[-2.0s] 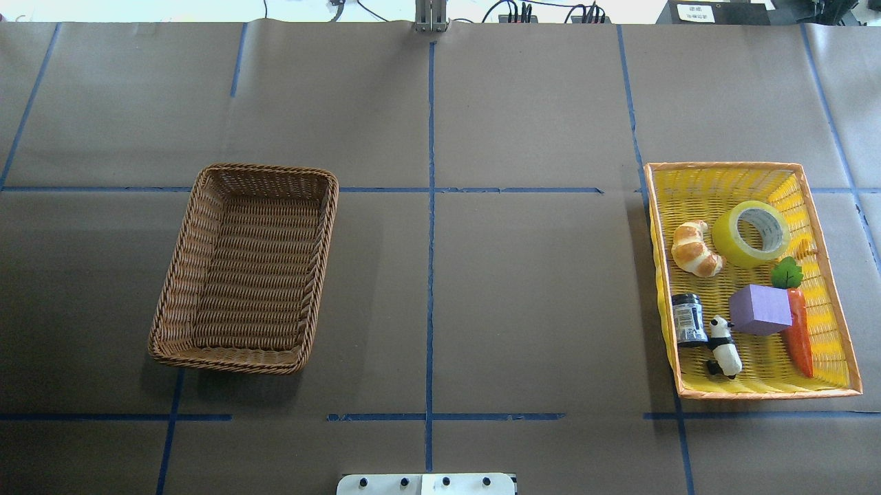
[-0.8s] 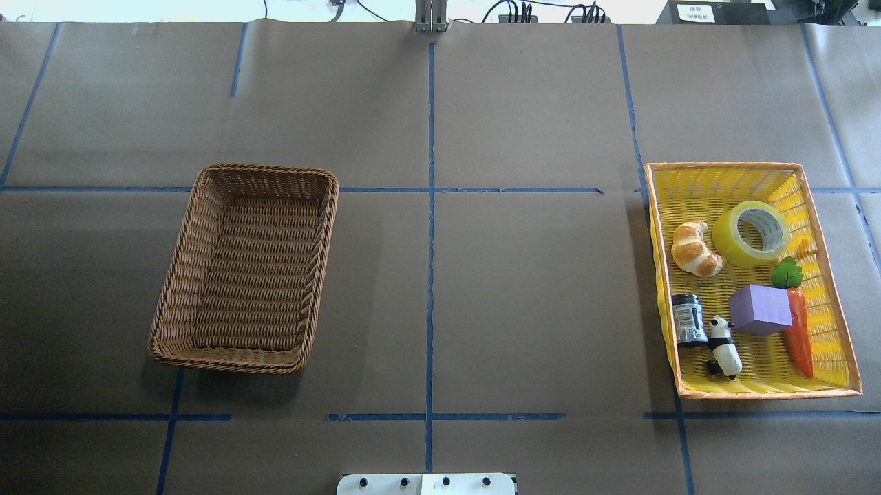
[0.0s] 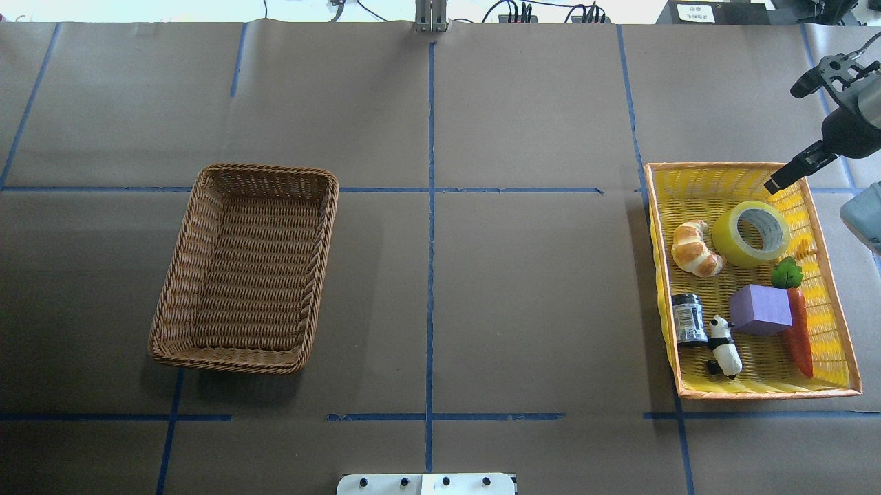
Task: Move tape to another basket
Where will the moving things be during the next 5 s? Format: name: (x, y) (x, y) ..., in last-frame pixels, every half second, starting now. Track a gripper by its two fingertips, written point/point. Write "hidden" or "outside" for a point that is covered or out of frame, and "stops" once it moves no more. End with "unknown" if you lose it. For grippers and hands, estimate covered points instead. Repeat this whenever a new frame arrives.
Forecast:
yellow tape roll: (752, 234) (752, 234) (752, 234) (752, 234) (752, 226) (753, 213) (749, 188) (742, 155) (688, 145) (633, 136) (611, 153)
robot's left gripper: outside outside outside outside outside outside outside outside outside (67, 158)/(106, 144) (204, 195)/(235, 160)
robot's right gripper: (767, 190)/(804, 167) (758, 208)/(792, 185) (750, 219)/(782, 196) (748, 225)/(778, 202) (753, 222)/(764, 213) (755, 215)/(761, 210) (776, 182)/(783, 178) (755, 155)/(763, 154) (702, 146)/(711, 146) (647, 146)/(655, 149) (618, 160)/(623, 164)

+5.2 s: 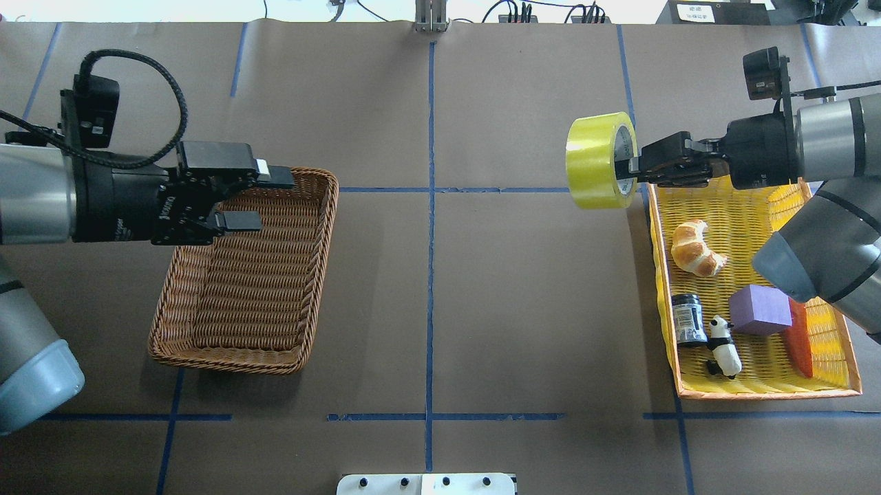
yellow tape roll: (602, 161) (586, 206) (558, 259) (542, 288) (529, 311) (512, 329) (495, 343) (478, 356) (465, 362) stops
robot's left gripper: (265, 221)/(294, 182) (360, 267)/(379, 210) (398, 284)/(417, 224) (420, 307)/(430, 244) (437, 314)/(442, 248) (448, 320)/(453, 253) (460, 334)/(466, 266) (471, 339)/(476, 270) (476, 350)/(482, 282) (481, 352)/(487, 289) (496, 332)/(499, 313)
robot's right gripper: (608, 174)/(612, 177) (588, 217)/(590, 221) (553, 267)/(552, 270) (527, 296)/(525, 299) (514, 314)/(513, 316) (497, 334)/(495, 336) (485, 342)/(484, 343) (469, 356)/(469, 356) (457, 360)/(456, 361) stops

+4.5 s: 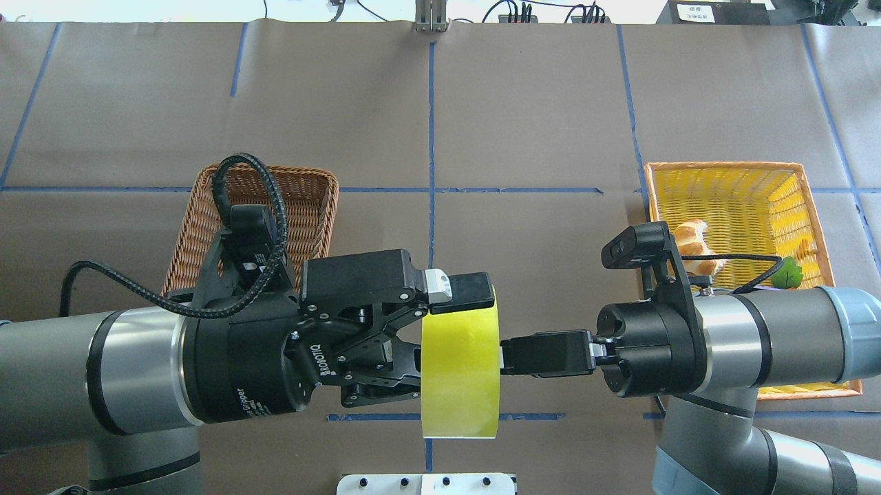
yellow tape roll: (460, 362) (461, 362) (460, 364) (440, 338) (413, 303) (368, 267) (323, 247) (262, 239) (246, 253) (252, 265) (257, 265)
robot's left gripper: (481, 352)/(488, 289) (496, 331)/(499, 313) (497, 329)/(499, 315) (489, 326)/(490, 312) (452, 267)/(452, 251) (400, 234)/(402, 221) (355, 227)/(363, 219) (296, 229)/(307, 225) (272, 253)/(284, 251) (278, 266)/(290, 266) (253, 248)/(297, 256)
robot's right gripper: (453, 360)/(453, 361) (452, 361)/(452, 361) (447, 363)/(447, 363) (468, 360)/(463, 361) (488, 350)/(483, 352) (530, 270)/(545, 284) (562, 204)/(600, 228) (614, 201)/(665, 210) (701, 186)/(755, 177) (722, 184)/(776, 172) (725, 185)/(779, 173)

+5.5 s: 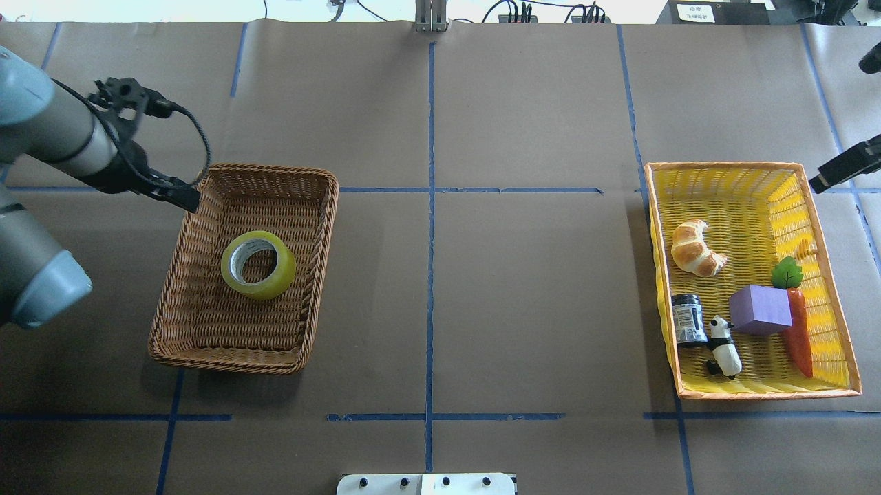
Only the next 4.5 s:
robot's left gripper: (144, 189)/(194, 207) outside outside outside outside stops
robot's right gripper: (814, 188)/(863, 168) outside outside outside outside stops

